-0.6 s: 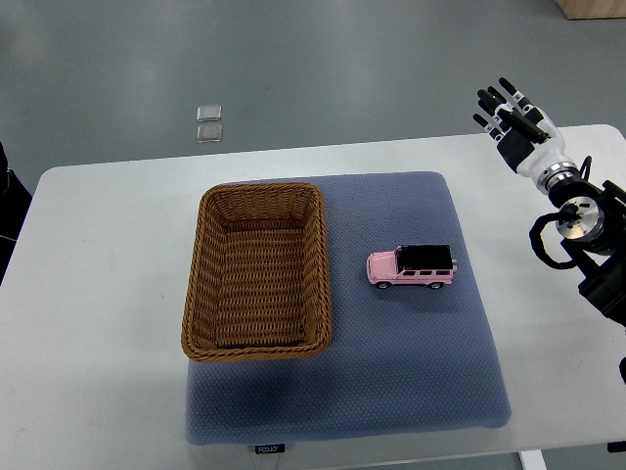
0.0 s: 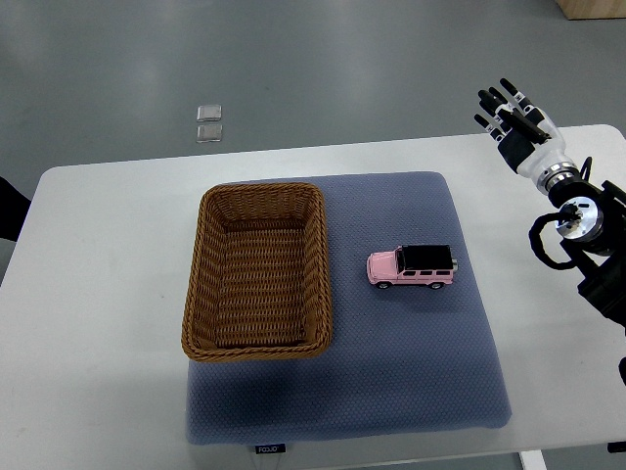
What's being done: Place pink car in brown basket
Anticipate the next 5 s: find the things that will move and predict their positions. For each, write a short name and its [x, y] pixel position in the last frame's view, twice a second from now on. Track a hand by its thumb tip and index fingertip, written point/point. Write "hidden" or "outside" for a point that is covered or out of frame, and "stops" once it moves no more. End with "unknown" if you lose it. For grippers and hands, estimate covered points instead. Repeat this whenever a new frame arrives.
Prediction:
pink toy car: [412, 267] [412, 267] [412, 267] [412, 267] [412, 267] [412, 267] [412, 267] [412, 267] [411, 268] [411, 264] [419, 235]
black and white robot hand: [500, 112]/[503, 80] [501, 105]/[505, 72] [503, 98]/[506, 64] [497, 119]/[493, 82] [479, 183]/[455, 139] [461, 247]/[418, 196] [449, 264]/[408, 214] [437, 281]/[398, 233] [429, 290]/[393, 246] [430, 281]/[397, 244] [440, 250]/[406, 212]

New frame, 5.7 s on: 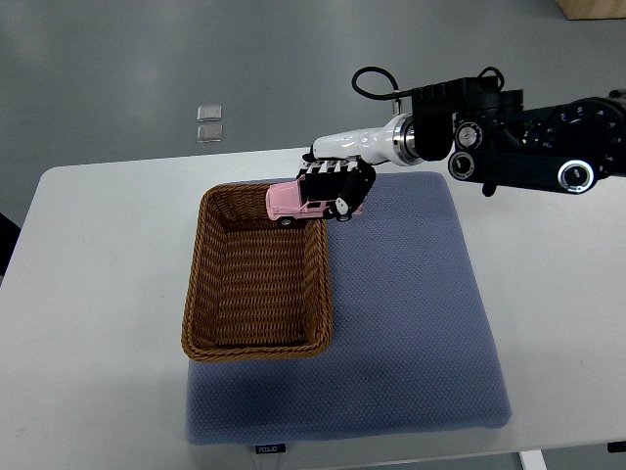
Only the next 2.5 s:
pink toy car: [314, 202] [291, 237] [268, 272] [263, 279] stops
black and white robot hand: [340, 214]/[300, 176] [315, 241]/[273, 198] [290, 268]/[246, 219] [309, 189]/[290, 132] [383, 120]/[396, 87] [463, 116]/[454, 95]

